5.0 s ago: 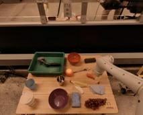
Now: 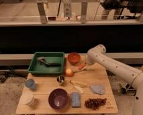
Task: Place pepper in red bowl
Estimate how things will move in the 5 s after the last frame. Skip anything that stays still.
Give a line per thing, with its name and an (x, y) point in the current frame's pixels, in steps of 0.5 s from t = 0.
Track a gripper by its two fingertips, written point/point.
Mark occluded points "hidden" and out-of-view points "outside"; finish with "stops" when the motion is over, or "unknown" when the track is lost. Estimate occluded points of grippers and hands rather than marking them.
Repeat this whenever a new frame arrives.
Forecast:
red-orange pepper: (82, 66) (82, 65) (81, 64) (80, 63) (80, 62) (79, 61) (78, 60) (77, 59) (77, 58) (76, 57) (75, 56)
robot's right gripper: (87, 64)/(86, 62) (86, 63)/(85, 61) (85, 62)/(84, 60) (84, 60)/(83, 59) (83, 59)/(83, 58) (83, 58)/(82, 57) (81, 57)/(81, 56) (81, 56)/(80, 55) (80, 56)/(79, 54) (79, 55)/(79, 54) (79, 54)/(78, 53)

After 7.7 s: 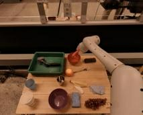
red-orange pepper: (76, 53) (76, 53) (76, 52) (76, 52) (76, 52) (75, 57) stops
robot's right gripper: (79, 50)/(79, 49) (79, 50)/(79, 49) (79, 50)/(79, 49) (81, 52)/(77, 47) (82, 54)/(76, 44) stops

